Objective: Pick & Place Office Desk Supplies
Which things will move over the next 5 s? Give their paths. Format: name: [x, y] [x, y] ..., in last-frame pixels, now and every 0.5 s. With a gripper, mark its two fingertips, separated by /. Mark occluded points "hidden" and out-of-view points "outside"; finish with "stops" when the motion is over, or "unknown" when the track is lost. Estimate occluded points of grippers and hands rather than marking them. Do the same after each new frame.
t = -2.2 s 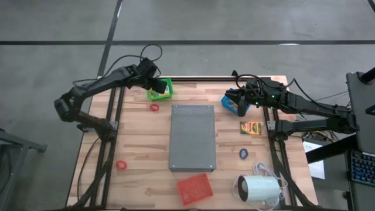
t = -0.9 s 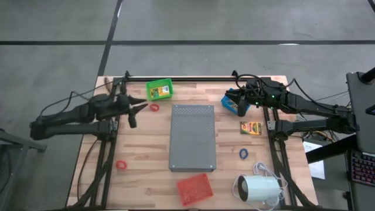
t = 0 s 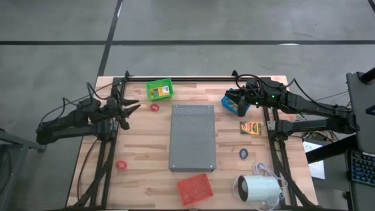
robot's right gripper: [225, 94]/[226, 92] [225, 94]/[226, 92] [225, 94]/[226, 92] [225, 94]/[226, 92] [224, 93]/[225, 91] [227, 97]/[228, 96] [244, 105]/[246, 105] [247, 119]/[249, 120] [252, 132]/[254, 133] [252, 129]/[256, 130] [257, 120]/[262, 120]

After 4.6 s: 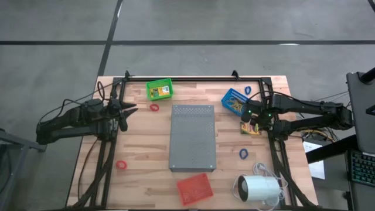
yellow crayon box: [251, 128] [251, 128] [251, 128] [251, 128] [251, 128] [245, 125] [230, 124] [226, 128] stops
blue basket with rubber bands: [236, 102] [236, 102] [236, 102] [236, 102] [234, 103] [232, 103] [227, 100] stops
gray perforated metal stand: [193, 138] [193, 138] [193, 138] [193, 138] [193, 138] [193, 138] [193, 138] [193, 138] [193, 138] [192, 141] [189, 147]
robot's right gripper: [254, 129]/[258, 130] [257, 120]/[261, 119] [258, 127]/[262, 126] [256, 128]/[260, 127] [253, 129]/[256, 128] [245, 126]/[248, 125] [231, 124]/[234, 124] [227, 130]/[230, 129] [229, 129]/[232, 127] [230, 130]/[233, 128] [237, 134]/[240, 131]

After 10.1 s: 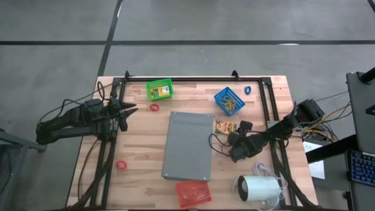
robot's right gripper: [234, 136]/[236, 131] [234, 136]/[235, 133] [235, 135]/[235, 134] [234, 135]/[234, 134] [233, 135]/[233, 135] [235, 133]/[235, 133] [235, 133]/[236, 132] [236, 132]/[240, 130] [237, 128]/[242, 128] [231, 128]/[238, 129] [231, 130]/[237, 132]

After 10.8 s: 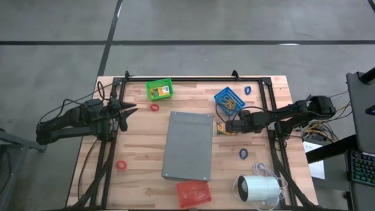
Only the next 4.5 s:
yellow crayon box: [227, 128] [225, 128] [226, 128] [226, 128] [226, 128] [227, 128] [226, 126] [225, 124] [226, 122] [226, 120]
robot's right gripper: [236, 127]/[240, 127] [234, 128]/[237, 128] [235, 129]/[237, 129] [236, 129]/[236, 129] [236, 128]/[236, 128] [237, 127]/[237, 127] [235, 125]/[235, 125] [235, 122]/[235, 122] [234, 118]/[234, 118] [235, 117]/[235, 117]

